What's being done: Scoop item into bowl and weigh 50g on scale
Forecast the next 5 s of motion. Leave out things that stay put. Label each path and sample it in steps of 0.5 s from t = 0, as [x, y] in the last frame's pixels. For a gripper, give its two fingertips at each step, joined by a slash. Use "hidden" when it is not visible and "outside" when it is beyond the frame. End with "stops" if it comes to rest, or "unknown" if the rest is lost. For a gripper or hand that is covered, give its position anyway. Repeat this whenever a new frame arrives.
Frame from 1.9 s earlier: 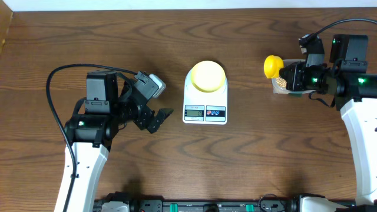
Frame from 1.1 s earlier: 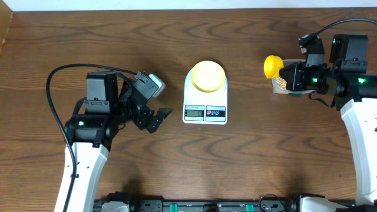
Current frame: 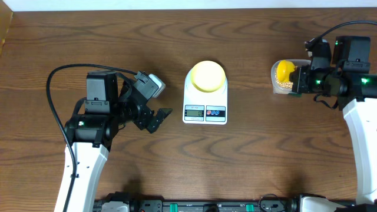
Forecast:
yellow scoop: [286, 71] [310, 61] [321, 61] [319, 68] [319, 67] [320, 64] [321, 63] [317, 67] [312, 68] [306, 69] [300, 70]
robot's right gripper: [291, 76]/[291, 76] [313, 62]/[313, 62] [322, 65]/[322, 65] [319, 71]/[319, 71] [320, 68]/[320, 68] [321, 66]/[321, 66] [321, 66]/[321, 66] [317, 67]/[317, 67] [311, 70]/[311, 70] [304, 72]/[304, 72] [296, 74]/[296, 74]

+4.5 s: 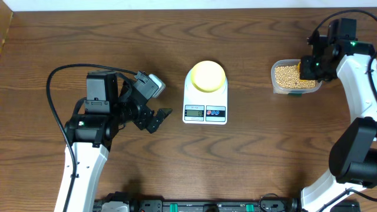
yellow scoop: [306, 69] [300, 70] [297, 71] [303, 70] [313, 63] [289, 53] [259, 58] [228, 64] [218, 66] [213, 67] [215, 67]
robot's right gripper: [304, 72]/[304, 72] [296, 74]/[296, 74] [295, 78]/[295, 78] [311, 74]/[311, 74] [323, 69]/[323, 69] [300, 60]/[300, 60] [262, 57]/[262, 57] [235, 67]/[235, 67] [222, 67]/[222, 67] [216, 71]/[216, 71] [215, 73]/[215, 73]

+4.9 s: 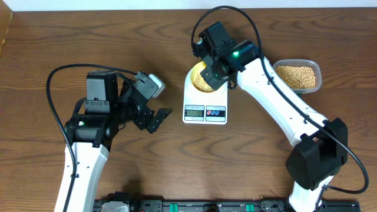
yellow scoop: [209, 68] [241, 61] [273, 54] [302, 57] [307, 67] [295, 72] [291, 73] [292, 73] [301, 71] [300, 63] [260, 58]
robot's right gripper: [214, 74]/[214, 74] [218, 71]/[218, 71] [271, 53]/[271, 53] [311, 61]/[311, 61] [308, 75]/[308, 75] [294, 78]/[294, 78] [295, 78]/[295, 78] [292, 81]/[292, 81] [309, 79]/[309, 79] [307, 72]/[307, 72] [270, 66]/[270, 66]

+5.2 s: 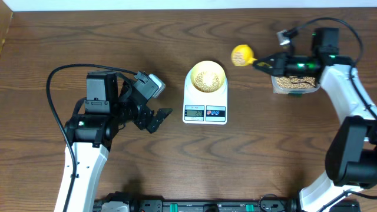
yellow scoop: [244, 56] [221, 66] [213, 63] [225, 55] [244, 48] [262, 41] [289, 48] [314, 62] [306, 69] [301, 69] [305, 69]
robot's right gripper: [253, 64]/[253, 64] [224, 73]/[224, 73] [219, 71]/[219, 71] [218, 69]/[218, 69] [215, 70]/[215, 70] [246, 54]/[246, 54] [300, 63]/[300, 63] [311, 73]/[311, 73] [307, 81]/[307, 81] [305, 70]/[305, 70] [308, 71]/[308, 71]

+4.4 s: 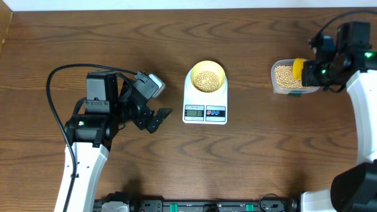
yellow scoop: [300, 69] [304, 69] [308, 69] [312, 69] [313, 69] [307, 71] [307, 71] [306, 71] [295, 68] [275, 64] [256, 59]
robot's right gripper: [303, 76]/[303, 76] [310, 69]/[310, 69] [307, 76]/[307, 76] [313, 77]/[313, 77] [314, 77]/[314, 77] [304, 80]/[304, 80] [294, 78]/[294, 78] [309, 76]/[309, 76] [313, 75]/[313, 75] [300, 68]/[300, 68] [266, 64]/[266, 64]

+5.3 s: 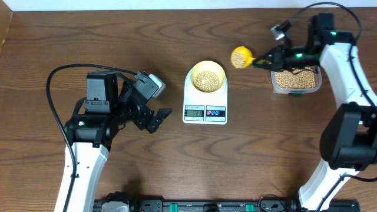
yellow scoop: [243, 58] [230, 62] [217, 67] [209, 69] [209, 69] [209, 69] [208, 68] [212, 62] [246, 42] [279, 48] [299, 52]
robot's right gripper: [250, 63]/[250, 63] [227, 68]/[227, 68] [220, 70]/[220, 70] [215, 76]/[215, 76] [217, 76]/[217, 76] [218, 74]/[218, 74] [218, 72]/[218, 72] [219, 69]/[219, 69] [257, 51]/[257, 51] [286, 55]/[286, 55] [308, 59]/[308, 59]

